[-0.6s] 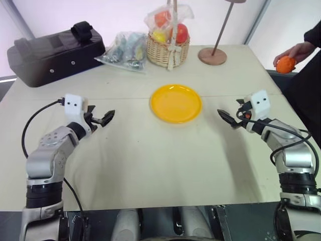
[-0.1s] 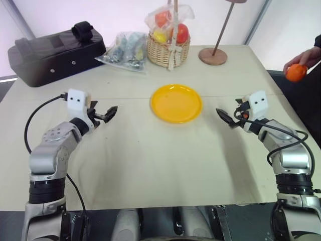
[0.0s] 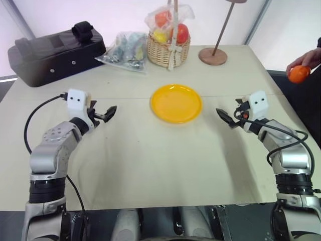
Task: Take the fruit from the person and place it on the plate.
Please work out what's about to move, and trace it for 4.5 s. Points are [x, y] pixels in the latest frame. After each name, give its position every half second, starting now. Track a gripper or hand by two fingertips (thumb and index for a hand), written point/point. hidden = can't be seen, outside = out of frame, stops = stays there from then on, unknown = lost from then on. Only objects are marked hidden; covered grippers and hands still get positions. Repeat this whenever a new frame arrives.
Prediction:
orange fruit: [298, 74] [284, 67] [270, 60] [219, 58] [187, 62] [154, 65] [151, 65] [148, 65] [155, 72] [172, 88]
left gripper: [97, 100]/[117, 105] [96, 99]/[116, 103] [96, 97]/[115, 101] [105, 87]/[124, 92] [117, 76]/[136, 82] [129, 65]/[148, 72] [136, 61]/[156, 68] [140, 61]/[161, 69] [150, 69]/[170, 78] [167, 84]/[183, 95]
right gripper: [216, 108]/[235, 99] [215, 109]/[234, 100] [214, 109]/[233, 100] [209, 108]/[226, 97] [202, 106]/[218, 94] [196, 105]/[210, 90] [195, 105]/[210, 90] [196, 104]/[211, 90] [196, 108]/[211, 95] [196, 118]/[211, 105]
human hand: [303, 66]/[287, 74] [289, 58]/[271, 65] [274, 51]/[254, 55] [220, 47]/[207, 55] [187, 49]/[180, 57] [153, 51]/[153, 58] [153, 49]/[154, 59] [156, 45]/[156, 58] [217, 62]/[215, 67] [301, 86]/[299, 88]

